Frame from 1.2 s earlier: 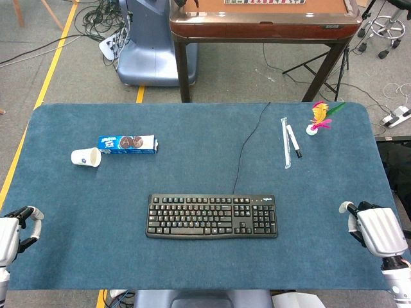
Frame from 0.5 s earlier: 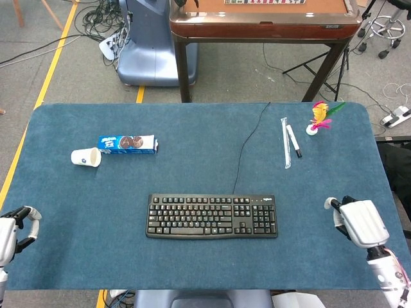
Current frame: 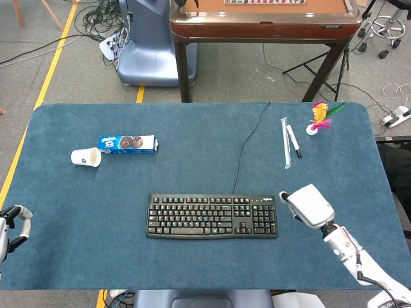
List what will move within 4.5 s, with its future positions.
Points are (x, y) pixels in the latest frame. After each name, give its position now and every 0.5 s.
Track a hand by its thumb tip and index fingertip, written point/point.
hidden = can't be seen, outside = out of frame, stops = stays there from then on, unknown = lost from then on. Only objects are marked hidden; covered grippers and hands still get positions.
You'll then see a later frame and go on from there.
left robot hand: (28, 220)/(31, 216) (23, 219)/(27, 216) (21, 218)/(24, 215) (19, 218)/(22, 214) (18, 218)/(21, 214) (19, 218)/(23, 215) (22, 219)/(26, 215) (26, 219)/(30, 215) (30, 220)/(34, 216) (31, 220)/(35, 216)
right robot hand: (291, 205)/(283, 200) (263, 205)/(255, 200) (252, 210)/(244, 207) (247, 212)/(240, 209) (244, 213)/(236, 210) (245, 211)/(237, 208) (262, 206)/(253, 201) (305, 207)/(296, 198) (346, 211)/(337, 201) (358, 211)/(349, 201)

